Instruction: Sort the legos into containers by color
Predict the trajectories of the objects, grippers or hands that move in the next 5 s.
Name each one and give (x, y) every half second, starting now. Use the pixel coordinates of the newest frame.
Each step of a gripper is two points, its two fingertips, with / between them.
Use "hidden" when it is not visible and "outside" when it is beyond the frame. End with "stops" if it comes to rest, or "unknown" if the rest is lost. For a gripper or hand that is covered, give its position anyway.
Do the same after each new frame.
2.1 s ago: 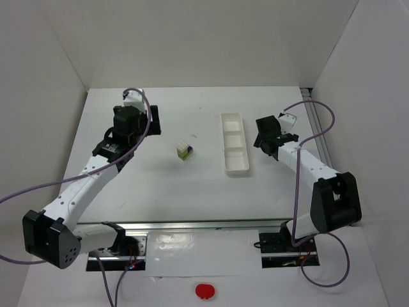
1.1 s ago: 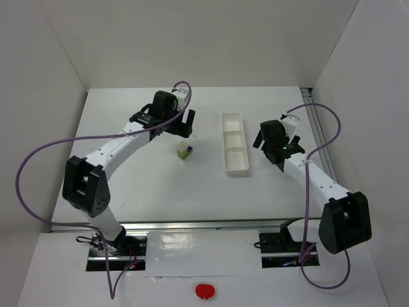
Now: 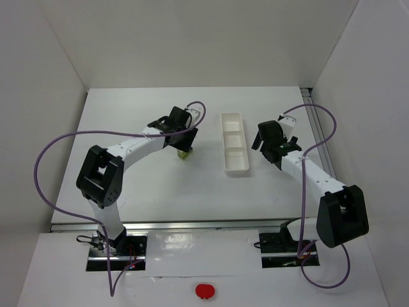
cream white lego brick: hidden (183, 146) (178, 113) (184, 115) (184, 115) (182, 116) (178, 115) (174, 126) (174, 143) stops
dark blue lego brick: (186, 152) (186, 151) (190, 117) (197, 121) (197, 122) (197, 122) (200, 125) (208, 132) (213, 136) (214, 137) (210, 141)
long lime green lego brick: (186, 155) (185, 154) (193, 120) (201, 123) (201, 124) (201, 125) (204, 128) (211, 133) (216, 137) (217, 138) (215, 142)
small lime green lego brick: (183, 150) (183, 150) (183, 119) (188, 121) (188, 122) (186, 121) (181, 119) (177, 129) (176, 147) stops
small lime green lego brick: (183, 152) (183, 152) (185, 120) (191, 123) (191, 123) (189, 123) (184, 121) (179, 131) (176, 149) stops
robot's left gripper: (178, 143)/(189, 148) (180, 145)/(187, 148) (178, 114)/(182, 115) (186, 116)/(187, 118) (186, 117)/(186, 119) (186, 118)/(186, 120) (176, 114)/(177, 115) (177, 126)/(182, 126) (166, 145)/(183, 145) (172, 113)/(188, 115) (195, 130)/(200, 136)
robot's right gripper: (261, 145)/(281, 153) (258, 145)/(278, 153) (221, 140)/(236, 138) (205, 135)/(211, 129) (199, 130)/(201, 125) (196, 129)/(196, 128) (199, 132)/(202, 130) (208, 136)/(212, 135) (213, 142)/(218, 141) (213, 143)/(217, 141) (210, 150)/(211, 147)

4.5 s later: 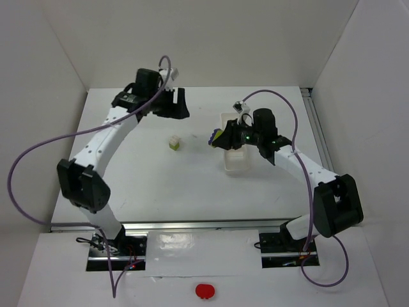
dark blue lego brick: (213, 137) (210, 141) (208, 144) (208, 144) (202, 137) (190, 126) (197, 133) (213, 136) (232, 137) (234, 138) (237, 142)
long lime green lego brick: (217, 138) (215, 142) (213, 145) (213, 144) (217, 140) (227, 132) hidden (234, 124) (234, 124) hidden (233, 124)
robot's left gripper: (172, 112)/(188, 115) (195, 130)/(200, 136) (208, 140)/(209, 147) (210, 142)/(210, 146) (201, 134)/(201, 134) (190, 126)/(190, 126) (196, 133)/(196, 133) (212, 132)/(213, 132) (231, 135)/(231, 135) (226, 131)/(236, 137) (201, 115)/(218, 124)
robot's right gripper: (213, 143)/(217, 141) (210, 150)/(211, 147) (210, 150)/(211, 147) (209, 151)/(210, 148) (211, 146)/(214, 143) (227, 127)/(234, 128) (228, 119)/(237, 120) (242, 116)/(255, 119) (276, 141)/(289, 149) (283, 146)/(296, 156) (277, 147)/(291, 156)

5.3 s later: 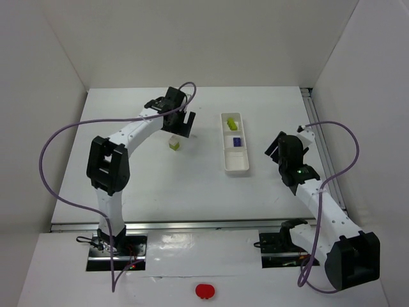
cream white lego brick: (174, 140) (174, 140) (180, 139) (192, 125) (201, 121) (203, 120) (203, 120) (199, 119) (193, 118) (192, 115) (189, 120)
small lime green lego brick: (174, 145) (174, 145) (181, 143) (194, 130) (205, 125) (208, 123) (208, 123) (209, 126) (209, 133) (199, 146) (196, 155)
small lime green lego brick: (174, 146) (174, 146) (181, 145) (196, 132) (208, 127) (211, 125) (211, 125) (213, 129) (212, 135) (202, 148) (197, 157)
robot's left gripper: (168, 130)/(187, 136) (167, 139)/(183, 143) (173, 141)/(179, 143) (191, 121)/(195, 122) (203, 121)/(204, 122) (204, 120)/(204, 121) (203, 120)/(203, 121) (199, 122)/(201, 122) (189, 121)/(193, 121) (188, 118)/(194, 118) (183, 122)/(189, 122)
robot's right gripper: (272, 146)/(286, 155) (271, 146)/(285, 154) (271, 147)/(284, 155) (231, 131)/(244, 130) (216, 133)/(222, 128) (210, 128)/(211, 127) (212, 129)/(212, 129) (214, 130)/(214, 130) (212, 139)/(212, 139) (203, 149)/(203, 149) (200, 152)/(211, 150)

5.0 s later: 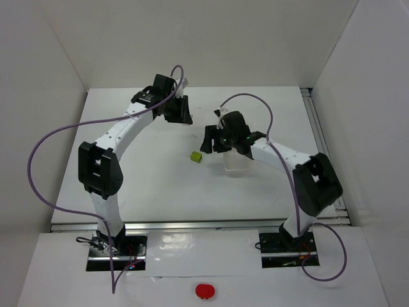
cream white lego brick: (189, 121) (226, 142) (236, 157) stops
small lime green lego brick: (196, 155) (196, 155) (196, 155) (196, 155) (196, 155) (196, 153) (198, 142) (201, 145) (204, 146) (204, 145) (204, 140)
small lime green lego brick: (196, 158) (196, 158) (196, 158) (196, 158) (196, 158) (196, 155) (199, 144) (202, 147) (205, 148) (205, 146) (206, 143)
robot's left gripper: (185, 122)/(191, 123) (222, 143)/(228, 146) (225, 144)/(238, 153) (190, 137)/(206, 141) (189, 153)/(206, 156) (192, 150)/(201, 152) (197, 132)/(204, 137) (200, 139)/(205, 144) (202, 140)/(207, 146) (197, 134)/(208, 146) (183, 127)/(195, 135)
robot's right gripper: (201, 149)/(213, 147) (262, 141)/(276, 151) (271, 140)/(285, 151) (262, 140)/(278, 148) (250, 145)/(266, 151) (241, 143)/(258, 146) (227, 120)/(239, 125) (212, 127)/(220, 134) (201, 137)/(206, 142) (202, 137)/(204, 140) (205, 134)/(207, 137)

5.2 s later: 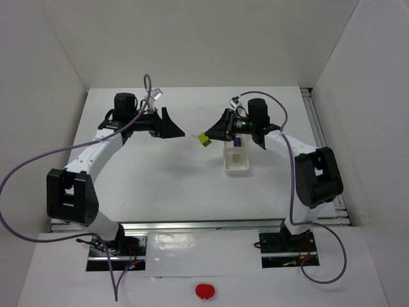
small lime green lego brick: (204, 139) (204, 139) (205, 140) (205, 141) (205, 141) (205, 141) (206, 141) (201, 132) (200, 132) (196, 129) (192, 126)
small lime green lego brick: (206, 141) (207, 142) (207, 143) (208, 143) (207, 143) (207, 143) (209, 143) (204, 135) (203, 134) (207, 135) (221, 131)
robot's left gripper: (176, 132)/(185, 134) (197, 139)/(197, 135) (203, 138)/(202, 134) (206, 140)/(205, 138) (204, 138)/(203, 136) (204, 138)/(203, 135) (205, 138)/(204, 136) (200, 128)/(200, 127) (200, 129)/(200, 128) (199, 131)/(200, 130) (189, 120)/(191, 119)
robot's right gripper: (206, 134)/(208, 136) (207, 134)/(209, 136) (207, 135)/(208, 136) (207, 135)/(208, 136) (207, 135)/(208, 137) (207, 135)/(208, 136) (207, 135)/(209, 137) (206, 134)/(211, 138) (201, 135)/(205, 138) (204, 138)/(206, 140) (222, 128)/(227, 129)

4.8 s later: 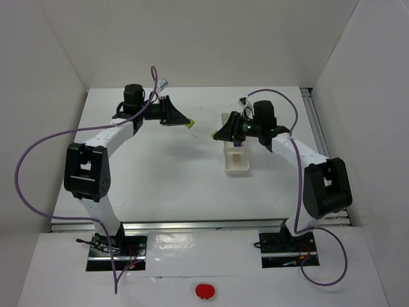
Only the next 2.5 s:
small lime green lego brick: (190, 123) (197, 130) (209, 119) (227, 120) stops
small lime green lego brick: (216, 135) (232, 122) (226, 123) stops
robot's left gripper: (188, 123)/(190, 122) (193, 128)/(197, 127) (206, 118)/(210, 117) (225, 115)/(230, 115) (223, 118)/(236, 116) (219, 99)/(233, 100)
robot's right gripper: (215, 136)/(219, 137) (228, 120)/(234, 122) (227, 116)/(240, 119) (265, 126)/(278, 133) (278, 132)/(292, 141) (275, 136)/(294, 149)

